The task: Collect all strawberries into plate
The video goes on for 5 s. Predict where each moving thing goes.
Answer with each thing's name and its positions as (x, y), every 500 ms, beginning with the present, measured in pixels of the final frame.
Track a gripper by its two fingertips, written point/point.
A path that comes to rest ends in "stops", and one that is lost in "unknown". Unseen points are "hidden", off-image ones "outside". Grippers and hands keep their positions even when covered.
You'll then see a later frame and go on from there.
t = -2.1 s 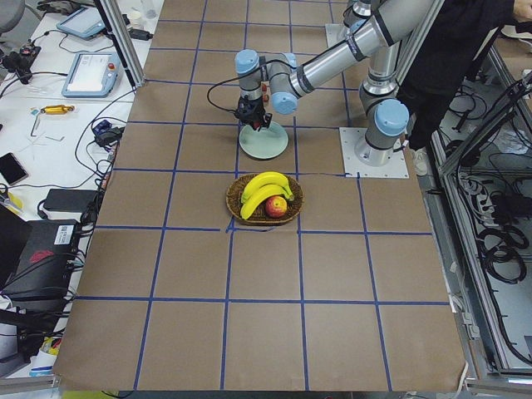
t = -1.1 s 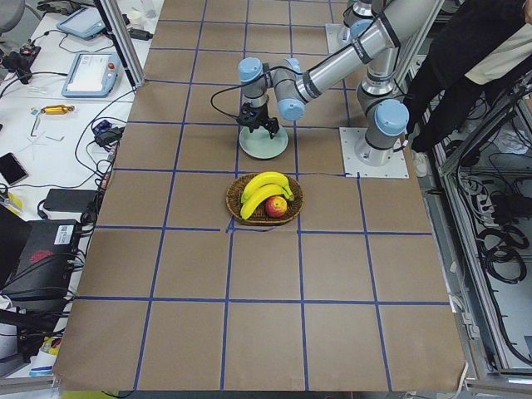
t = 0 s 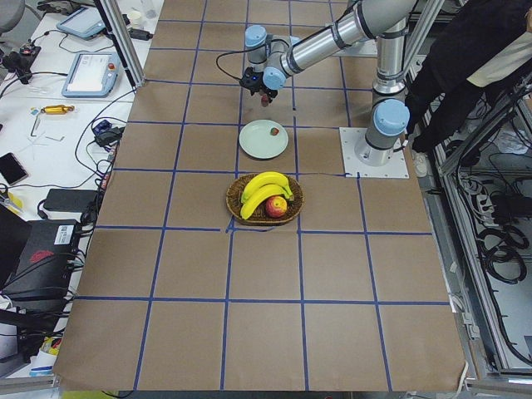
small red strawberry: (265, 99) (265, 99) (265, 99) (264, 100) (260, 102) (263, 115) (267, 130) (269, 139) (269, 142) stops
robot's left gripper: (271, 102)/(254, 96) (271, 103)/(258, 94) (275, 106)/(264, 97) (271, 104)/(266, 100) (265, 105)/(261, 102) (264, 120)/(259, 116) (270, 134)/(265, 131) (271, 133)/(260, 125) (263, 112)/(250, 102) (263, 94)/(253, 83) (269, 93)/(259, 82)

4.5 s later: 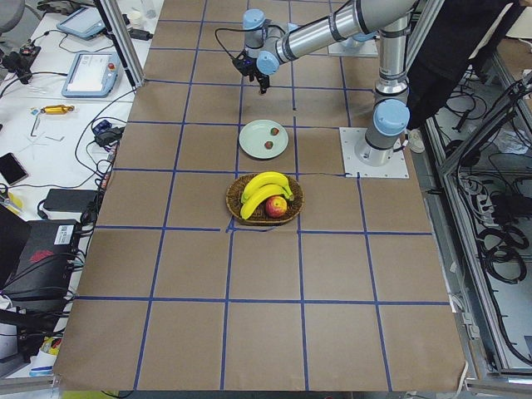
small red strawberry: hidden hidden hidden (263, 87) (262, 86) (262, 85) (259, 88) (256, 101) (266, 124) (271, 132) (274, 138)
robot's left gripper: (263, 94)/(253, 83) (269, 93)/(259, 82) (272, 94)/(262, 85) (268, 93)/(262, 86) (267, 92)/(261, 86) (265, 91)/(262, 87) (259, 91)/(255, 87) (257, 104)/(253, 100) (266, 128)/(263, 124) (272, 136)/(267, 128) (252, 120)/(245, 106)

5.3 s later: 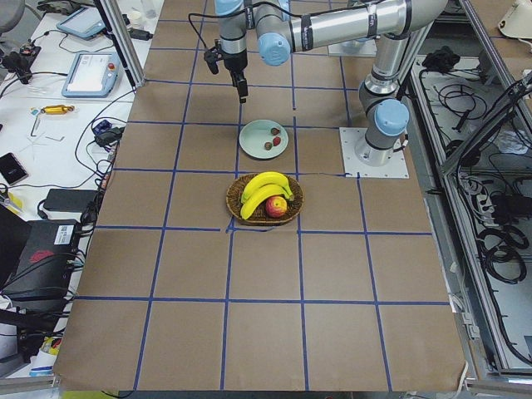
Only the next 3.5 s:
robot's left gripper: (243, 104)/(237, 89) (239, 69)/(235, 53) (238, 56)/(238, 40) (237, 58)/(238, 43) (238, 59)/(240, 44) (242, 58)/(244, 41) (242, 58)/(244, 42) (241, 61)/(243, 46)

